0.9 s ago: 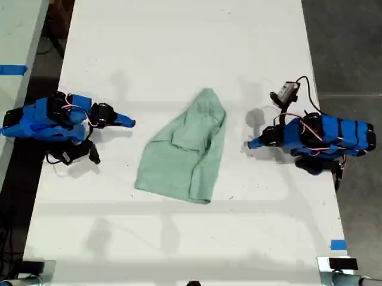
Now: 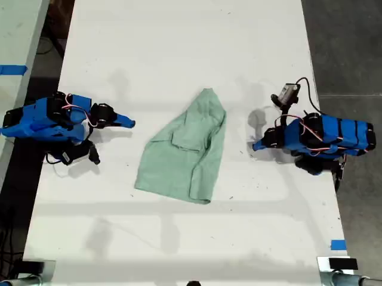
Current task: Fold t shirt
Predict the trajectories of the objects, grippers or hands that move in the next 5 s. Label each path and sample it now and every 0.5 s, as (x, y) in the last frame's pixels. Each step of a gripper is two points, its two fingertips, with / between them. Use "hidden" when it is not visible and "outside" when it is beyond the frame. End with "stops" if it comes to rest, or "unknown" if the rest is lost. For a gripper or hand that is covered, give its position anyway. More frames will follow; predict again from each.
light green t-shirt: (186, 153) (186, 153) (186, 153) (186, 153) (184, 153) (189, 152) (193, 150) stops
robot's left gripper: (134, 126)/(134, 126) (134, 126)/(134, 126) (140, 152)/(144, 152) (145, 162)/(151, 162) (150, 157)/(150, 157) (174, 157)/(175, 157) (197, 163)/(197, 163) (191, 158)/(192, 158) (136, 134)/(136, 134) stops

